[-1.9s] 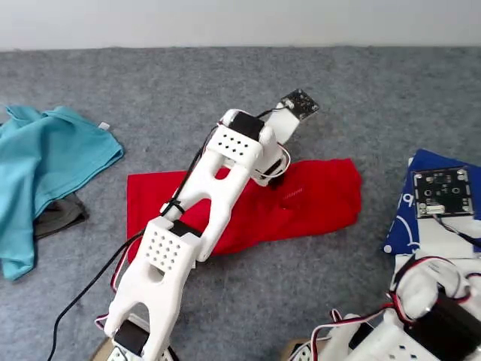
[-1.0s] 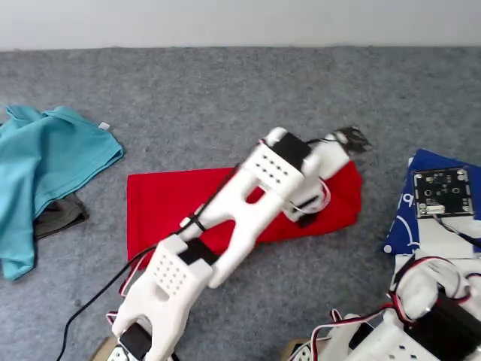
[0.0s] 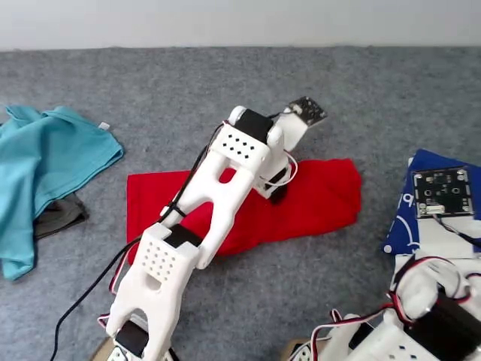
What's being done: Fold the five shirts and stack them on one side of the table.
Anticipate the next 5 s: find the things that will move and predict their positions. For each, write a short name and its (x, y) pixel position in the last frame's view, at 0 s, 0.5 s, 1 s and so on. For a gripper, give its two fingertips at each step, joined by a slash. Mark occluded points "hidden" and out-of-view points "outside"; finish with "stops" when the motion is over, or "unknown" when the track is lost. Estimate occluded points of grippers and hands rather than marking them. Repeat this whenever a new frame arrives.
red shirt: (239, 209) (239, 209) (239, 209) (239, 209) (239, 209) (235, 208) (214, 205) (235, 204) (255, 202) (257, 208) (254, 217)
left gripper: (270, 200)/(276, 204) (255, 208)/(261, 211) (183, 194)/(207, 198) (136, 195)/(171, 198) (128, 218)/(161, 217) (132, 221)/(149, 220) (116, 203)/(123, 203) (164, 204)/(171, 205) (237, 206)/(245, 209) (231, 186)/(244, 190) (206, 162)/(224, 166)

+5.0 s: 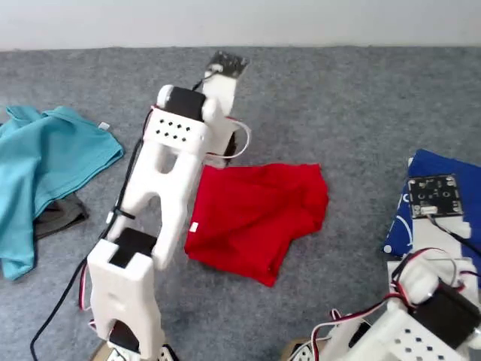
left gripper: (206, 162)/(224, 166) (225, 194)/(237, 199) (245, 227)/(251, 232) (233, 251)/(240, 255) (240, 255)/(248, 259) (253, 279)/(259, 284) (212, 226)/(221, 230) (115, 236)/(126, 239) (69, 253)/(78, 254) (32, 266)/(41, 266) (32, 266)/(41, 266)
right gripper: (416, 276)/(425, 276) (416, 276)/(425, 276) (416, 276)/(425, 276) (416, 276)/(425, 276) (416, 276)/(425, 276) (415, 276)/(424, 276) (402, 271)/(411, 271) (350, 245)/(362, 243) (320, 219)/(340, 216) (293, 202)/(321, 196) (281, 215)/(310, 208)

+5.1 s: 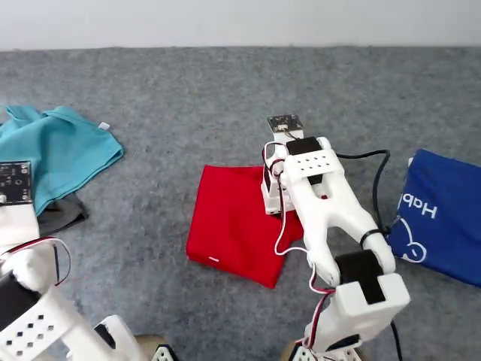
red shirt: (254, 217) (254, 217) (256, 216) (258, 216) (262, 211) (270, 197) (268, 200) (265, 204) stops
right gripper: (279, 217)/(308, 210) (283, 196)/(295, 193) (288, 190)/(299, 188) (294, 185)/(303, 183) (302, 174)/(309, 171) (310, 156)/(317, 153) (310, 159)/(323, 155) (308, 183)/(326, 177) (304, 216)/(323, 207) (306, 225)/(323, 216) (311, 225)/(322, 219)

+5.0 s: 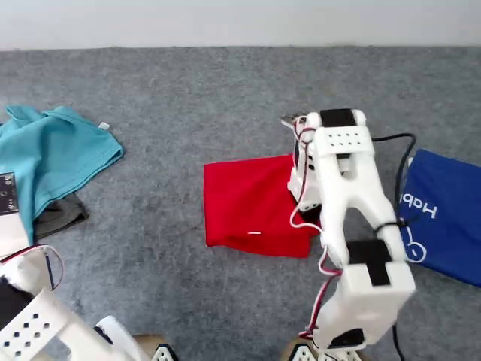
red shirt: (264, 205) (264, 206) (263, 208) (263, 209) (262, 210) (265, 211) (268, 213) (267, 213) (266, 212) (265, 211) (274, 199)
right gripper: (311, 225)/(322, 219) (308, 236)/(322, 229) (305, 248)/(322, 239) (303, 254)/(321, 245) (302, 252)/(316, 245) (311, 259)/(320, 253) (317, 256)/(328, 250) (311, 205)/(330, 196) (296, 191)/(315, 182) (300, 183)/(311, 178) (320, 163)/(328, 159)

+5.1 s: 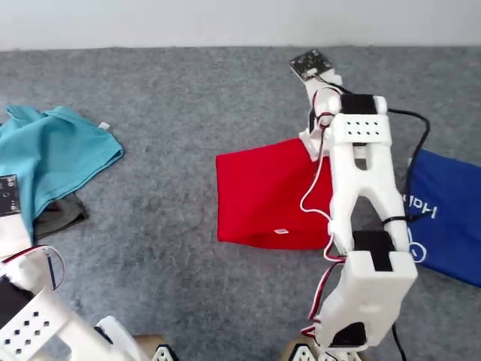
red shirt: (277, 196) (271, 203) (271, 203) (272, 204) (272, 203) (279, 199) (292, 188) (297, 181) stops
right gripper: (325, 159)/(333, 154) (315, 173)/(334, 164) (310, 203)/(333, 189) (312, 219)/(343, 206) (301, 206)/(338, 202) (309, 203)/(329, 199) (332, 176)/(341, 167) (332, 163)/(341, 156) (315, 166)/(328, 165) (298, 169)/(316, 175) (292, 172)/(303, 176)

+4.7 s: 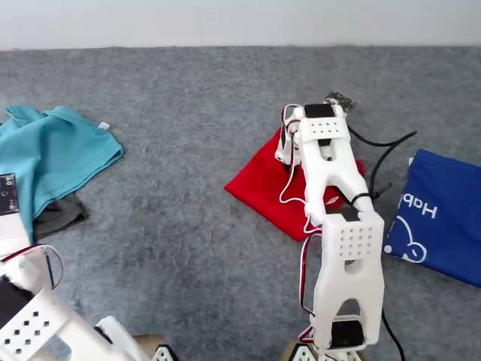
red shirt: (296, 181) (296, 179) (312, 179) (372, 185) (418, 196) (446, 204) stops
left gripper: (28, 274)/(37, 273) (28, 274)/(37, 273) (28, 274)/(37, 273) (28, 274)/(37, 273) (28, 274)/(37, 273) (29, 275)/(38, 274) (31, 277)/(40, 277) (39, 287)/(48, 286) (44, 291)/(53, 291) (41, 290)/(51, 291) (25, 271)/(45, 276)
right gripper: (292, 171)/(311, 178) (294, 173)/(302, 176) (315, 173)/(322, 176) (385, 167)/(392, 169) (442, 188)/(447, 191) (476, 201)/(479, 205) outside outside outside (448, 209)/(472, 213) (440, 227)/(462, 229)

